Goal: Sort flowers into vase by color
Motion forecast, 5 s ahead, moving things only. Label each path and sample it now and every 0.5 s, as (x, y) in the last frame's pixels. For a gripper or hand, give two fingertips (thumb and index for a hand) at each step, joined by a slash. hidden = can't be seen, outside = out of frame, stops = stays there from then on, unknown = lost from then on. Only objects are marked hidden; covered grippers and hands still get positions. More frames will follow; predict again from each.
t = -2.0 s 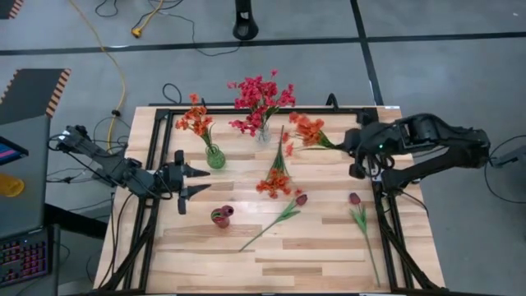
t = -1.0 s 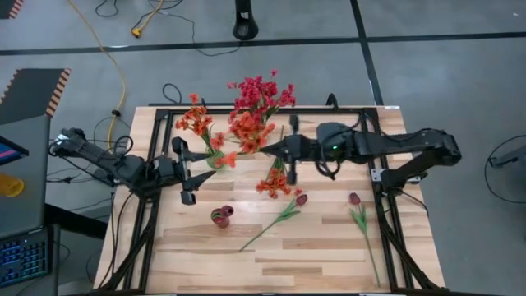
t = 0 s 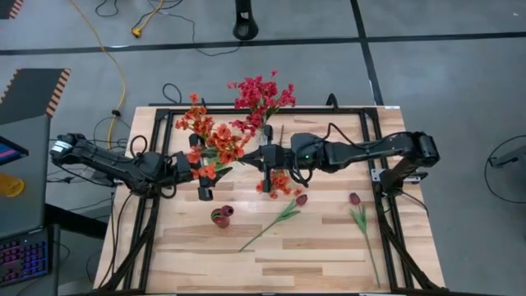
orange flower bunch: (221, 150) (221, 148) (220, 147) (215, 143) (201, 134) (189, 126) (189, 126) (191, 127) (193, 128) (196, 130) (205, 138)
robot's left gripper: (230, 152)/(233, 167) (232, 148)/(234, 163) (240, 148)/(242, 160) (241, 153)/(241, 154) (227, 140)/(227, 141) (211, 132)/(211, 132) (207, 131)/(207, 131) (205, 127)/(205, 127) (208, 132)/(208, 133) (206, 132)/(210, 135) (210, 136)/(217, 144)
robot's right gripper: (237, 158)/(237, 158) (237, 158)/(237, 158) (238, 160)/(238, 160) (238, 162)/(238, 158) (250, 154)/(251, 143) (266, 155)/(267, 145) (261, 159)/(262, 150) stops

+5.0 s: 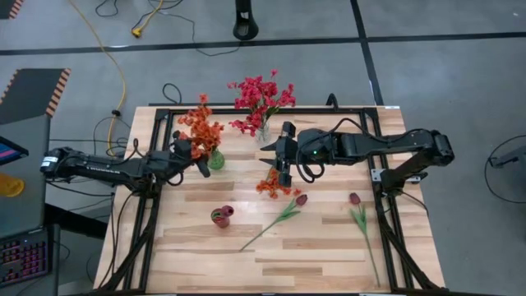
robot's left gripper: (210, 136)/(217, 144) (205, 139)/(213, 147) (205, 143)/(211, 152) (200, 145)/(206, 154) (205, 158)/(208, 168) stops
robot's right gripper: (260, 159)/(262, 150) (261, 160)/(262, 150) (261, 160)/(262, 150) (261, 160)/(262, 151) (271, 179)/(274, 170) (282, 201)/(288, 196) (324, 207)/(332, 203) (343, 213)/(350, 208) (357, 213)/(365, 210) stops

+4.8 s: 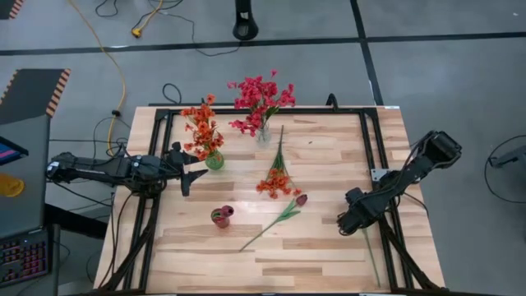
dark red tulip: (362, 227) (363, 226) (350, 226) (330, 216) (301, 194) (278, 175) (267, 165) (259, 158) (246, 160) (234, 164) (231, 169)
robot's left gripper: (205, 160)/(208, 170) (205, 160)/(208, 170) (205, 160)/(208, 170) (205, 159)/(208, 170) (205, 159)/(208, 169) (209, 163)/(210, 173) (221, 167)/(222, 178) (230, 170)/(230, 181) (237, 171)/(237, 182) stops
robot's right gripper: (359, 217)/(366, 213) (361, 215)/(362, 215) (356, 218)/(356, 218) (326, 206)/(327, 206) (294, 185)/(295, 185) (270, 167)/(270, 166) (263, 161)/(264, 160) (259, 154)/(259, 152) (244, 158)/(245, 157) (231, 165)/(231, 164) (230, 169)/(231, 168)

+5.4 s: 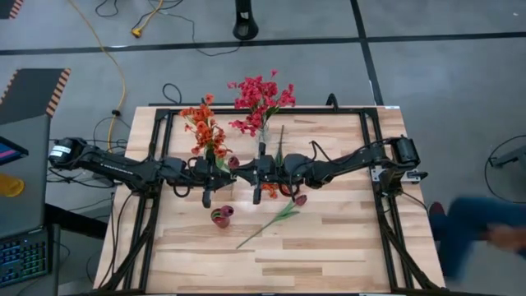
dark red tulip: (229, 170) (225, 171) (221, 171) (211, 174) (201, 176) (199, 182) (194, 184) (196, 187) (207, 197) (215, 204) (219, 207)
human hand: (490, 227)/(482, 236) (467, 178)/(461, 182) (445, 130)/(440, 128) (447, 130)/(442, 128) (450, 130)/(445, 128) (451, 130)/(446, 127) (452, 129)/(448, 127) (454, 111)/(449, 109) (456, 101)/(451, 96) (459, 121)/(454, 119) (459, 133)/(454, 132)
robot's left gripper: (237, 177)/(237, 179) (237, 178)/(237, 179) (230, 181)/(230, 182) (209, 178)/(209, 179) (197, 187)/(197, 187) (211, 195)/(211, 195) (211, 197)/(211, 198) (204, 195)/(204, 195) (216, 203)/(216, 203) (222, 207)/(222, 208) (224, 204)/(220, 212)
robot's right gripper: (231, 170)/(231, 169) (230, 171)/(231, 167) (228, 174)/(231, 161) (238, 173)/(240, 160) stops

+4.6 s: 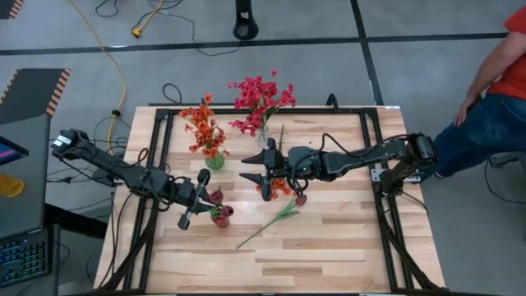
orange flower bunch: (278, 173) (278, 173) (278, 173) (278, 173) (278, 173) (278, 173) (278, 173) (278, 173) (280, 175) (283, 177) (288, 181)
human hand: (459, 126)/(455, 125) (459, 135)/(454, 133) (460, 136)/(455, 133) (459, 134)/(454, 131) (457, 119)/(451, 113) (451, 108)/(445, 101) (441, 55)/(434, 45) outside outside outside outside
robot's left gripper: (222, 207)/(222, 209) (223, 203)/(219, 213) (212, 196)/(209, 207) (210, 194)/(207, 205) (210, 193)/(207, 203) (211, 188)/(209, 198) stops
robot's right gripper: (240, 173)/(242, 161) (240, 174)/(242, 161) (242, 174)/(244, 161) (272, 163)/(273, 151) (284, 157)/(282, 145) (287, 157)/(282, 148) (280, 153)/(273, 146) (284, 156)/(276, 149) (283, 162)/(276, 155) (290, 166)/(282, 159) (293, 174)/(287, 167)

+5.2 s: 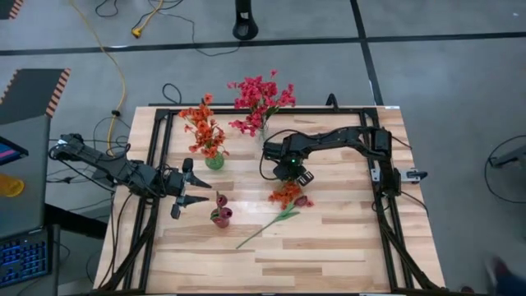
orange flower bunch: (290, 183) (287, 178) (291, 168) (296, 156) (302, 135) (283, 116) (254, 127) (243, 137) (232, 146) stops
dark red tulip: (280, 216) (279, 217) (274, 211) (269, 204) (265, 200) stops
robot's left gripper: (211, 188)/(209, 198) (211, 188)/(209, 198) (211, 188)/(209, 198) (211, 188)/(209, 198) (211, 187)/(209, 198) (210, 176)/(209, 187) (211, 169)/(211, 180) (215, 165)/(216, 176) (228, 159)/(230, 170) (236, 154)/(238, 165) (237, 156)/(239, 167)
robot's right gripper: (297, 175)/(292, 170) (296, 173)/(296, 173) (300, 168)/(299, 168) (310, 158)/(309, 157) (321, 144)/(321, 142) (295, 125)/(295, 124) (262, 139)/(262, 138) (244, 152)/(244, 151) (239, 157)/(239, 156) (238, 159)/(238, 158) (238, 165)/(238, 163)

